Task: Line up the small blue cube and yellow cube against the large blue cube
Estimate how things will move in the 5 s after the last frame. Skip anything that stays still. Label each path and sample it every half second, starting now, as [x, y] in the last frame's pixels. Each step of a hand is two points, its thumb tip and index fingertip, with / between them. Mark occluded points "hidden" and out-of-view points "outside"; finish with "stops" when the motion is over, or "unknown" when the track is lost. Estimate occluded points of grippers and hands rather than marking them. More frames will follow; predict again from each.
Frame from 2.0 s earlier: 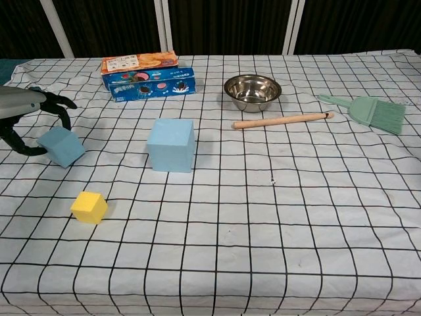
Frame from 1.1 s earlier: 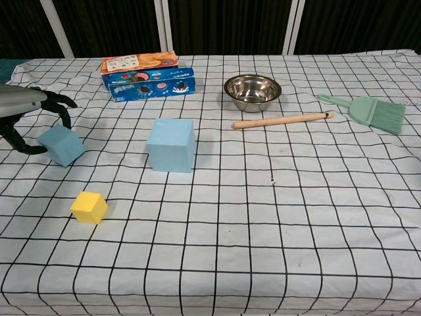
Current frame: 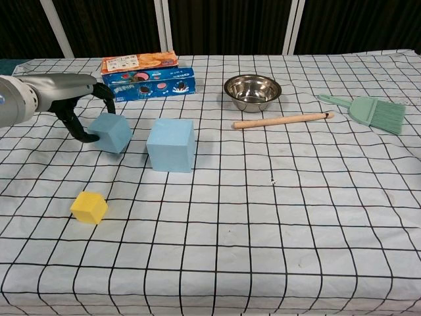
small blue cube: [110, 133] [136, 145] [139, 146] [143, 147] stops
five-fingered robot hand: [98, 138]/[112, 114] [126, 151]/[136, 127] [130, 152]/[137, 127] [136, 154]/[143, 129] [138, 153]/[144, 128] [143, 155]/[150, 126] [127, 151]/[138, 116] [73, 152]/[91, 116] [52, 187]/[74, 154] [64, 208]/[87, 179] [69, 215]/[90, 188]

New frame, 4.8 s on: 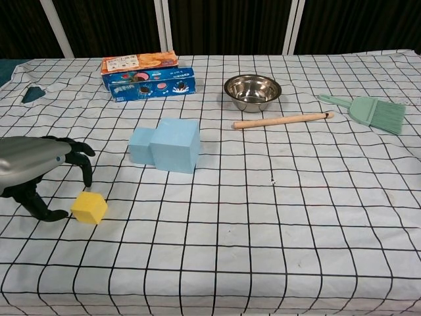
yellow cube: [89, 207] [89, 207] [91, 207] [89, 204] [85, 153] [110, 129] [120, 137] [122, 142] [125, 144] [129, 145] [133, 146]
five-fingered robot hand: [66, 214]/[88, 186] [74, 217]/[93, 192] [77, 215]/[95, 192] [78, 211]/[94, 189] [75, 161]/[86, 138] [101, 134]/[111, 115] [113, 142]/[122, 125] [115, 146]/[125, 129] [119, 148]/[128, 131] [122, 150]/[131, 132] [126, 151]/[135, 133]

